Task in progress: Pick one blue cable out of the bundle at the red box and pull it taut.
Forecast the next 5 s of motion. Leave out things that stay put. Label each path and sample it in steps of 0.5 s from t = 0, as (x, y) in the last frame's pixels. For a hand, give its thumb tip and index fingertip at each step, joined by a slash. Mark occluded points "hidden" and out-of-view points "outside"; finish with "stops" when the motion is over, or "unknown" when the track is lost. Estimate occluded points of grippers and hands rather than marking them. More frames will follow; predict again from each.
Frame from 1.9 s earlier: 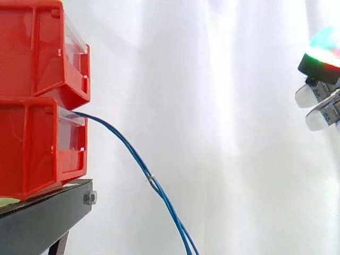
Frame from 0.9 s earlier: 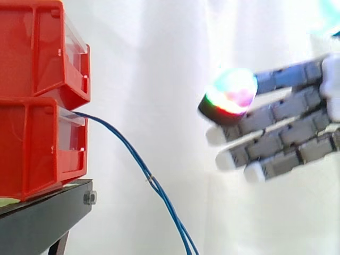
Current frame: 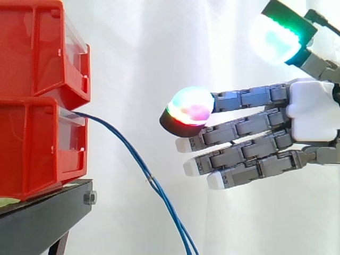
blue cable with tape marker: (146, 168) (146, 168) (146, 168) (146, 168) (146, 168) (148, 168) (162, 168) (174, 168) (176, 166) (186, 160) (216, 152)
blue cable: (145, 170) (145, 170) (145, 170) (145, 170) (145, 170) (148, 170) (160, 168) (170, 166) (172, 163) (181, 157) (205, 146)
blue cable: (144, 170) (144, 170) (144, 170) (144, 170) (144, 170) (146, 170) (159, 168) (169, 166) (171, 163) (179, 157) (204, 145)
five-fingered robot hand: (263, 38)/(178, 110) (249, 76)/(184, 135) (233, 116)/(165, 171) (223, 144)/(145, 200) (217, 165)/(131, 221) (212, 157)/(132, 207) (203, 166)/(146, 197) (197, 173)/(158, 189) (205, 172)/(162, 187) (211, 153)/(170, 177) (221, 136)/(193, 162)

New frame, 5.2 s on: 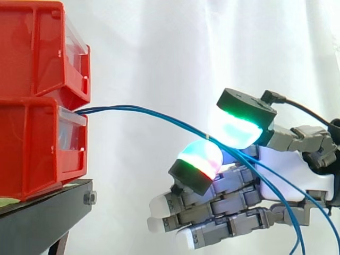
blue cable with tape marker: (228, 149) (219, 155) (210, 160) (215, 153) (220, 152) (224, 152) (225, 148) (224, 143) (223, 141) stops
blue cable: (215, 141) (209, 149) (203, 156) (207, 147) (209, 144) (210, 142) (212, 138) (214, 136) (215, 135) stops
blue cable: (214, 141) (206, 148) (199, 155) (204, 145) (206, 141) (207, 140) (210, 136) (210, 134) (212, 134) stops
five-fingered robot hand: (224, 129)/(202, 156) (239, 158)/(211, 176) (254, 187)/(221, 196) (235, 151)/(210, 174) (228, 139)/(205, 163) (227, 135)/(205, 157) (231, 128)/(204, 153) (229, 120)/(202, 149) (223, 121)/(203, 148) (227, 122)/(205, 146) (232, 117)/(203, 145)

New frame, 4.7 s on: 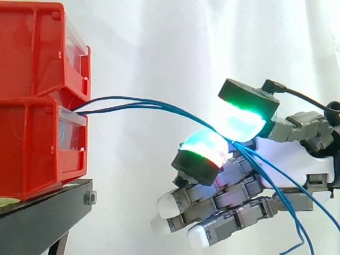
blue cable with tape marker: (222, 137) (223, 140) (223, 141) (220, 138) (219, 136) (224, 138) (222, 132) (220, 126) (218, 120) (218, 124) (212, 128)
blue cable: (217, 133) (214, 134) (214, 134) (215, 134) (212, 135) (164, 154) (157, 160) (162, 159) (166, 156) (171, 155) (176, 154)
blue cable: (215, 131) (211, 132) (210, 132) (211, 132) (209, 133) (152, 161) (133, 169) stops
five-fingered robot hand: (229, 121)/(206, 145) (234, 114)/(201, 145) (229, 110)/(198, 144) (226, 117)/(200, 143) (231, 127)/(202, 143) (239, 117)/(198, 143) (227, 102)/(197, 139) (229, 103)/(205, 137) (234, 107)/(215, 136) (246, 122)/(232, 147) (272, 126)/(260, 150)

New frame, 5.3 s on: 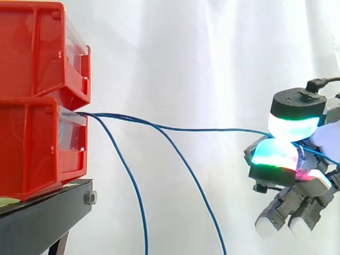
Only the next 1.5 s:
blue cable with tape marker: (209, 130) (210, 133) (210, 116) (209, 110)
blue cable: (180, 154) (177, 154) (173, 153) (173, 153)
five-fingered robot hand: (287, 127)/(276, 152) (286, 130)/(276, 154) (273, 111)/(261, 136) (269, 105)/(257, 130)

